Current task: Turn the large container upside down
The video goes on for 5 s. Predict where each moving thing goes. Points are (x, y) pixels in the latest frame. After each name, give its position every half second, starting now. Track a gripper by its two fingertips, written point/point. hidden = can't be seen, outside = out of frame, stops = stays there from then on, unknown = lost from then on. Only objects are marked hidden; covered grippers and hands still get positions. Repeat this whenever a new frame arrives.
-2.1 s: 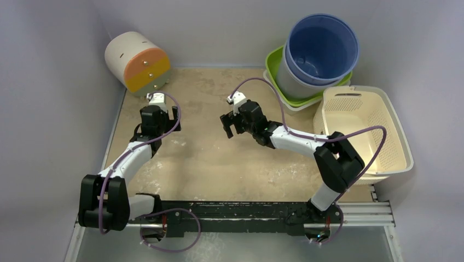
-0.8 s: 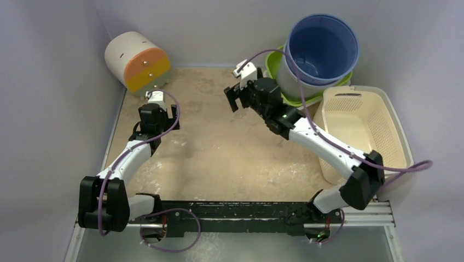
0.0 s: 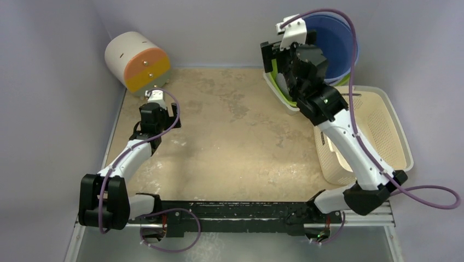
blue bucket: (319, 53) (319, 53) (318, 57) (315, 63) (314, 63) (317, 62) (324, 66) (329, 61) (337, 55) (335, 61) (334, 60)
large grey bucket: (312, 63) (312, 63) (312, 65) (311, 69) (310, 68) (312, 67) (315, 69) (318, 65) (323, 62) (321, 68) (320, 68)
robot's left gripper: (156, 119)/(177, 117) (157, 118)/(178, 117) (157, 118)/(178, 117) (157, 119)/(178, 117) (157, 118)/(178, 116) (158, 119)/(178, 117) (158, 119)/(178, 117) (157, 119)/(178, 117) (157, 119)/(178, 118) (192, 74)/(210, 72) (255, 55)/(259, 49)
robot's right gripper: (270, 50)/(299, 42) (285, 47)/(313, 43) (291, 63)/(314, 60) (297, 60)/(321, 57) (286, 78)/(309, 71) (284, 90)/(303, 85) (296, 78)/(296, 78) (306, 62)/(307, 62) (323, 44)/(323, 44) (315, 50)/(315, 50) (313, 50)/(314, 50)

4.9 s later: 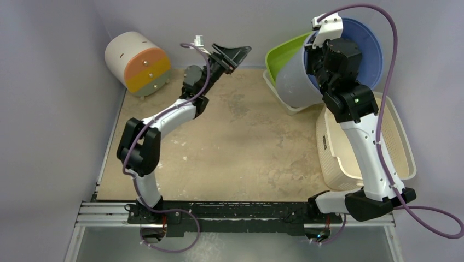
blue bucket: (334, 60) (333, 59) (334, 57) (336, 54) (346, 48) (348, 42) (309, 43) (269, 44) (229, 65) (204, 92) (188, 127)
large grey bucket: (320, 68) (320, 68) (321, 66) (322, 63) (318, 65) (312, 70) (305, 77) (298, 83) stops
green tray: (307, 66) (307, 66) (308, 66) (309, 66) (310, 67) (311, 65) (312, 60) (314, 54) (313, 48) stops
robot's left gripper: (246, 53)/(250, 47) (289, 57)/(295, 54) (294, 72)/(306, 70) (303, 66)/(304, 65) (299, 60)/(300, 59) (277, 76)/(278, 76) (250, 82)/(265, 82) (177, 82)/(193, 76) (147, 105)/(163, 96) (131, 114)/(147, 103) (128, 114)/(143, 103)
robot's right gripper: (314, 50)/(314, 50) (311, 50)/(311, 50) (310, 50)/(310, 50) (309, 48)/(309, 48) (318, 46)/(318, 46) (376, 35)/(377, 35) (329, 28)/(329, 28) (285, 33)/(285, 33) (245, 48)/(245, 48) (216, 72)/(216, 72) (199, 99)/(199, 99)

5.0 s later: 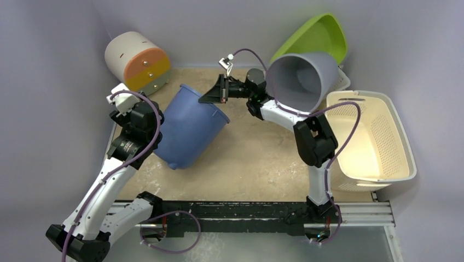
blue bucket: (188, 127) (188, 133) (199, 114) (196, 102) (216, 100) (195, 94) (194, 93) (194, 93) (195, 91) (198, 78) (200, 69)
large grey bucket: (302, 83) (302, 82) (307, 75) (313, 70) (311, 70) (310, 70) (315, 67) (318, 66) stops
robot's left gripper: (128, 114)/(143, 103) (127, 108)/(143, 98) (128, 105)/(145, 95) (128, 105)/(145, 95) (129, 104)/(145, 94) (129, 105)/(146, 94) (138, 108)/(152, 100) (165, 115)/(175, 110) (180, 119)/(188, 114) (187, 106)/(194, 101) (165, 89)/(171, 83)
robot's right gripper: (199, 100)/(199, 100) (206, 105)/(206, 105) (224, 95)/(224, 95) (228, 90)/(228, 90) (239, 116)/(239, 116) (239, 115)/(239, 115) (233, 111)/(238, 111) (228, 90)/(246, 87) (239, 68)/(261, 61) (258, 58)/(283, 51) (283, 66)/(310, 61)

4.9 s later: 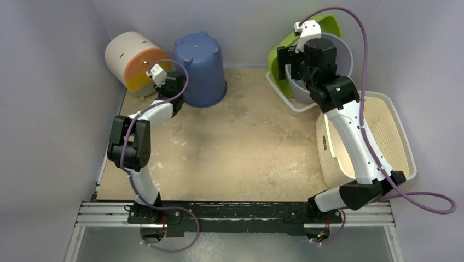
large grey bucket: (319, 67) (319, 67) (319, 68) (321, 69) (321, 69) (317, 69) (318, 69) (318, 71) (327, 74) (336, 43) (274, 59)
green tray: (307, 56) (307, 56) (307, 55) (309, 52) (308, 54) (307, 57) (307, 57) (306, 57) (306, 57) (307, 67) (307, 68)
cream perforated basket: (365, 140) (365, 141) (365, 141) (366, 143) (367, 144) (368, 145) (368, 145) (368, 145) (370, 150) stops
robot's left gripper: (169, 90)/(175, 85) (164, 91)/(171, 86) (159, 97)/(167, 91) (155, 102)/(164, 97) (152, 104)/(161, 98) (151, 104)/(160, 98) (151, 106)/(160, 100) (152, 107)/(161, 101) (152, 109)/(161, 103) (150, 110)/(159, 104) (150, 111)/(158, 106)
robot's right gripper: (281, 65)/(308, 60) (284, 77)/(304, 73) (291, 85)/(297, 84) (296, 91)/(301, 90) (298, 83)/(302, 83) (311, 32)/(311, 32) (284, 74)/(301, 70) (288, 95)/(304, 91) (300, 87)/(300, 87) (304, 50)/(305, 50) (278, 60)/(279, 60)

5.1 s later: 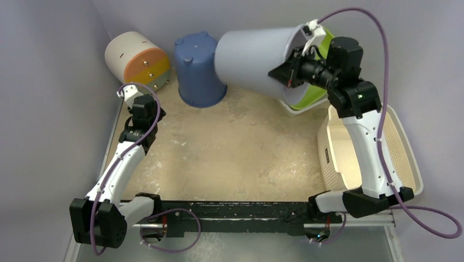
large grey bucket: (262, 63) (220, 108) (217, 131) (203, 146) (197, 140) (193, 136) (195, 131) (201, 123) (202, 118) (200, 117) (199, 116)
robot's left gripper: (150, 112)/(157, 107) (147, 111)/(152, 108) (146, 112)/(151, 108) (144, 111)/(149, 107) (141, 107)/(146, 103) (136, 103)/(141, 99) (131, 108)/(132, 108) (142, 131)/(143, 130) (152, 136)/(153, 135) (160, 130)/(161, 130) (161, 119)/(162, 118)
robot's right gripper: (271, 71)/(271, 71) (247, 109)/(247, 109) (244, 127)/(244, 127) (228, 134)/(228, 135) (224, 124)/(224, 124) (217, 115)/(216, 115) (219, 113)/(219, 114) (230, 105)/(230, 106) (231, 99)/(230, 100) stops

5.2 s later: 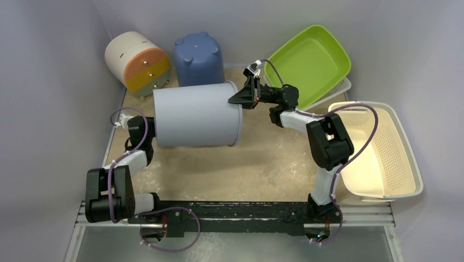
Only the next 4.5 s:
large grey bucket: (198, 115) (196, 121) (195, 127) (198, 130) (205, 127) (212, 125) (221, 119) (233, 110) (236, 103) (242, 99)
green tray: (307, 66) (308, 66) (309, 66) (311, 64) (312, 63) (314, 62) (321, 60) (333, 56) stops
white tray: (307, 82) (307, 82) (307, 82) (308, 81) (309, 79) (310, 78) (316, 75) (327, 71) stops
robot's left gripper: (162, 117)/(162, 116) (157, 112)/(157, 111) (157, 111)/(157, 110) (158, 101)/(158, 101) (155, 91)/(155, 90) (155, 93)/(155, 92) (155, 93)/(156, 92) (157, 96)/(157, 95) stops
robot's right gripper: (228, 101)/(228, 102) (230, 112)/(230, 113) (230, 125)/(230, 131) (235, 127)/(235, 139) (242, 114)/(240, 127) (240, 115)/(239, 127) (249, 104)/(248, 115) (253, 94)/(251, 102) (249, 74)/(249, 75) (255, 61)/(267, 59)

